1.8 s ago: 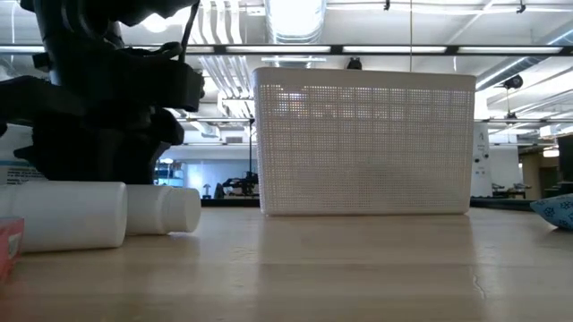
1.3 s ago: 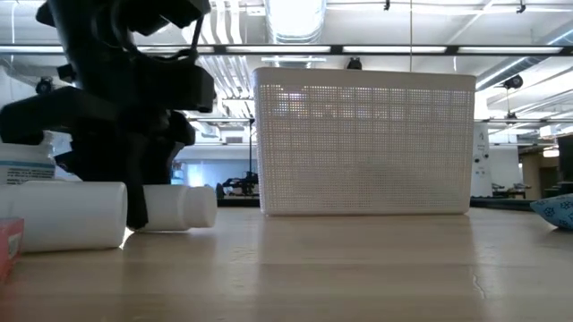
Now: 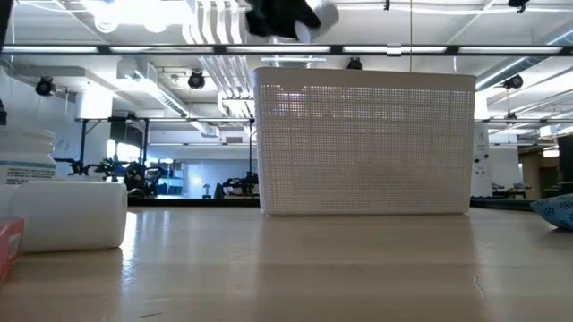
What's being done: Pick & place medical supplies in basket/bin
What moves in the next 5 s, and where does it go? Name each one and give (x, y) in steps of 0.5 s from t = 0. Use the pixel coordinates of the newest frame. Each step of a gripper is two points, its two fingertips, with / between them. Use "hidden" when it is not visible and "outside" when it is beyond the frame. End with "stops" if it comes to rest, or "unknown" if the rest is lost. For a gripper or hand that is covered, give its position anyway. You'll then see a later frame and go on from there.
white bottle with blue-striped label: (23, 179) (23, 179) (23, 179) (23, 179) (23, 179) (23, 179) (23, 179) (26, 179) (76, 180) hidden hidden
robot's left gripper: (312, 37)/(319, 26) (337, 99)/(342, 93) (332, 126)/(335, 120) (283, 87)/(285, 78) (127, 84)/(100, 65) (47, 132)/outside (54, 153)/outside (63, 176)/outside (99, 182)/(56, 182) (197, 93)/(185, 85) (302, 24)/(304, 20)
robot's right gripper: outside/(513, 4) (469, 26)/(495, 47) (415, 47)/(442, 63) (414, 37)/(434, 58) (406, 13)/(416, 41) (405, 13)/(417, 42) (408, 29)/(425, 56) (411, 51)/(432, 74) (408, 52)/(429, 75) (408, 52)/(429, 75) (417, 39)/(436, 65)

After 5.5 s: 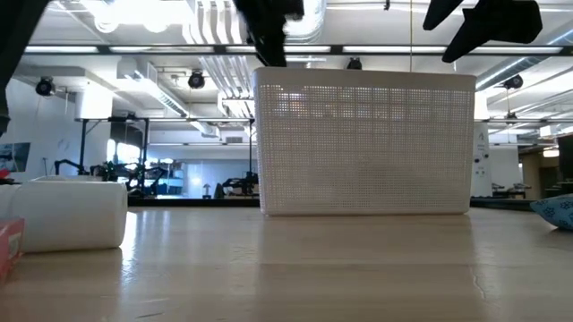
white bottle with purple label: hidden hidden hidden hidden hidden (4, 159) (4, 158) (4, 156) (11, 157) (18, 158) (24, 159)
robot's left gripper: (283, 78)/(287, 78) (134, 56)/(99, 36) outside outside outside outside outside outside (5, 126)/outside (9, 115)/outside (23, 100)/outside
robot's right gripper: (428, 32)/(445, 61) (427, 36)/(440, 63) (420, 52)/(434, 74) (413, 61)/(430, 83) (413, 62)/(432, 84) (415, 65)/(434, 87) (418, 70)/(434, 90) (424, 84)/(441, 102) (427, 89)/(443, 106) (425, 88)/(441, 105) (421, 85)/(437, 103)

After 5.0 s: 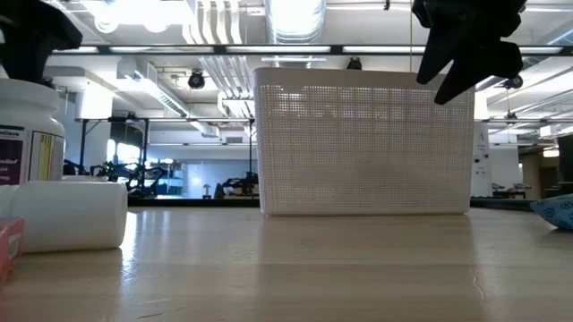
white bottle with purple label: (24, 159) (23, 159) (23, 159) (64, 120) (116, 71) (167, 21) (264, 75) hidden hidden hidden hidden
robot's left gripper: (23, 100)/outside (62, 109)/outside (55, 131)/outside (49, 151)/outside (44, 139)/outside (167, 7)/outside (291, 42)/(300, 38) (293, 65)/(301, 66) (203, 5)/outside outside outside
robot's right gripper: (421, 85)/(437, 103) (420, 83)/(435, 102) (419, 82)/(434, 101) (418, 82)/(434, 101) (417, 82)/(433, 101) (413, 52)/(426, 76) (409, 18)/(421, 50) (428, 8)/(438, 44) (460, 2)/(455, 43) outside/(504, 52) (541, 66)/(494, 114)

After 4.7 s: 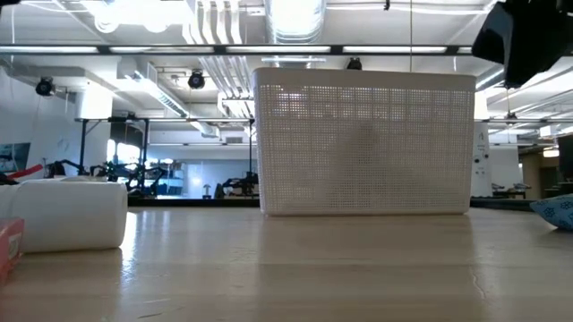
plain white container: hidden hidden hidden hidden (14, 125) (203, 28) hidden hidden hidden hidden hidden
robot's left gripper: outside outside outside outside (11, 192)/outside outside (284, 59)/(296, 53) (230, 28)/(229, 15) (21, 18)/outside outside outside
robot's right gripper: (570, 16)/(517, 81) (538, 96)/(496, 136) (501, 112)/(475, 145) (473, 119)/(454, 147) (473, 119)/(455, 147) (466, 112)/(453, 143) (458, 110)/(455, 144) (458, 113)/(452, 145) (422, 124)/(418, 148) (414, 124)/(416, 149) (413, 128)/(416, 151)

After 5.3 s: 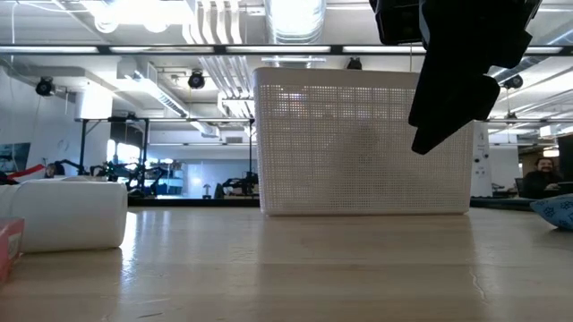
orange medicine box: hidden hidden hidden hidden hidden hidden (142, 34) (269, 4) hidden hidden hidden
robot's left gripper: outside outside outside outside outside outside (174, 36)/(174, 25) (277, 66)/(286, 60) (295, 67)/(306, 56) (231, 3)/outside (102, 17)/outside
robot's right gripper: (414, 130)/(417, 153) (413, 134)/(416, 156) (412, 135)/(419, 158) (411, 135)/(422, 159) (410, 134)/(424, 159) (410, 134)/(423, 159) (427, 134)/(433, 161) (425, 131)/(434, 160) (416, 124)/(432, 157) (417, 124)/(431, 156) (407, 107)/(417, 145)

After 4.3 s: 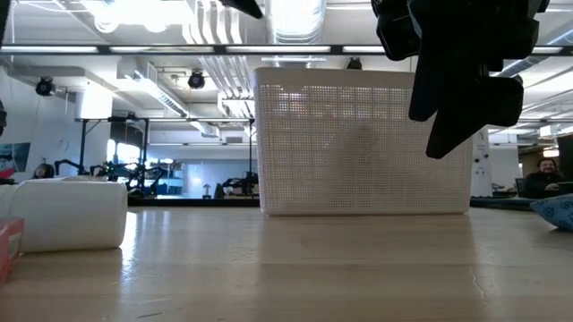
robot's left gripper: (262, 18)/outside (151, 30)/outside outside outside outside outside outside outside outside outside (273, 10)/(279, 3)
robot's right gripper: (416, 124)/(431, 157) (418, 124)/(429, 156) (387, 78)/(392, 126) (392, 123)/(395, 168) (413, 145)/(402, 185) (404, 150)/(397, 186) (405, 152)/(398, 187) (417, 168)/(410, 198) (417, 167)/(410, 197) (463, 105)/(451, 139) (541, 103)/(533, 135)

